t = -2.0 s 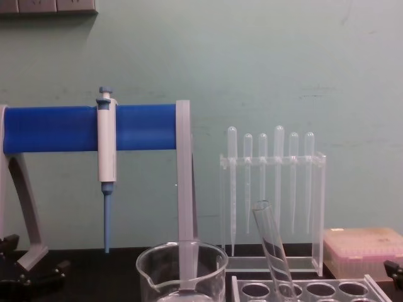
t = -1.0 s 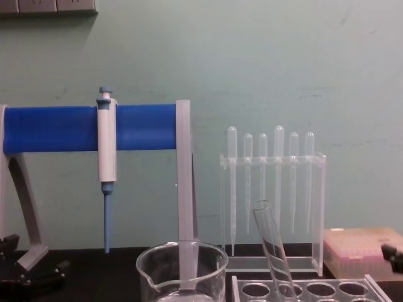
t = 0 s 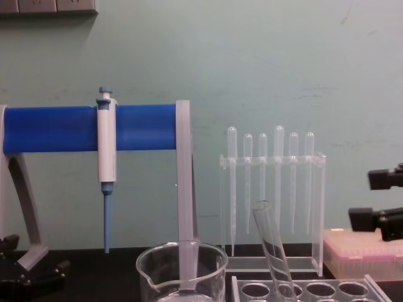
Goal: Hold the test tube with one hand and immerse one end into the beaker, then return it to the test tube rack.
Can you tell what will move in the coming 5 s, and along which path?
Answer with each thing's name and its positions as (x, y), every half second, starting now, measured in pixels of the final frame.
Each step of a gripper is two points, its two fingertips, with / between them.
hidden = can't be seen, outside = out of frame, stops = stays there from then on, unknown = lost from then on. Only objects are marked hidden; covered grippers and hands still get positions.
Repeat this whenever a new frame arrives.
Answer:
glass test tube: (282, 281) (282, 281) (282, 281) (282, 281) (282, 281) (281, 279) (280, 277) (287, 247) (293, 212) (294, 188) (295, 163)
robot's right gripper: (354, 225)/(370, 184) (319, 261)/(322, 213) (284, 273)/(293, 230) (263, 270)/(275, 229) (261, 268)/(274, 231) (265, 257)/(270, 239) (268, 252)/(271, 242) (278, 213)/(282, 204) (290, 157)/(294, 152) (293, 130)/(299, 127) (292, 122)/(297, 118)

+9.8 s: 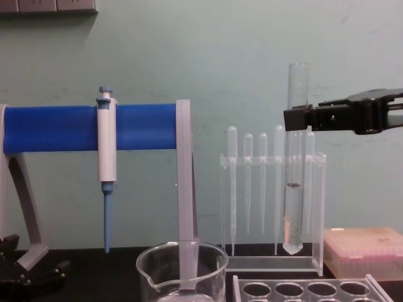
glass test tube: (296, 159) (296, 159) (296, 159) (296, 159) (287, 146) (235, 128) (197, 153) (191, 202) (193, 236) (195, 253) (196, 262)
robot's right gripper: (292, 123)/(297, 119) (292, 123)/(297, 119) (292, 123)/(297, 119) (292, 123)/(297, 119) (287, 111)/(292, 107) (225, 82)/(232, 80) (187, 121)/(195, 117) (184, 175)/(191, 169) (187, 206)/(195, 199) (188, 226)/(196, 218) (189, 234)/(197, 226)

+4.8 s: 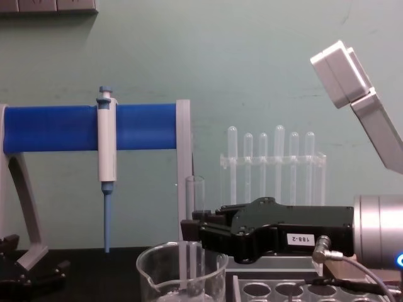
glass test tube: (196, 259) (197, 266) (198, 269) stops
robot's right gripper: (188, 230)/(196, 223) (189, 239)/(197, 230) stops

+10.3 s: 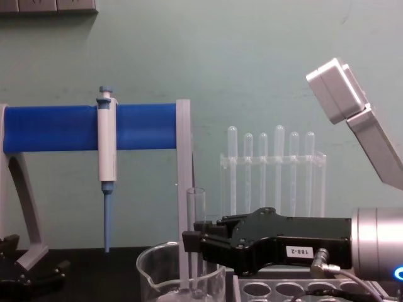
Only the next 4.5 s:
glass test tube: (198, 270) (200, 207) (211, 149) (260, 130) (305, 183) (305, 213) (305, 227) (305, 241) (305, 255) (306, 267)
robot's right gripper: (190, 241)/(197, 233) (191, 203)/(199, 196) (204, 104)/(212, 101) (270, 93)/(276, 89) (305, 156)/(311, 150) (302, 182)/(308, 175) (302, 198)/(308, 191) (300, 217)/(306, 210) (303, 224)/(309, 217) (302, 239)/(309, 232)

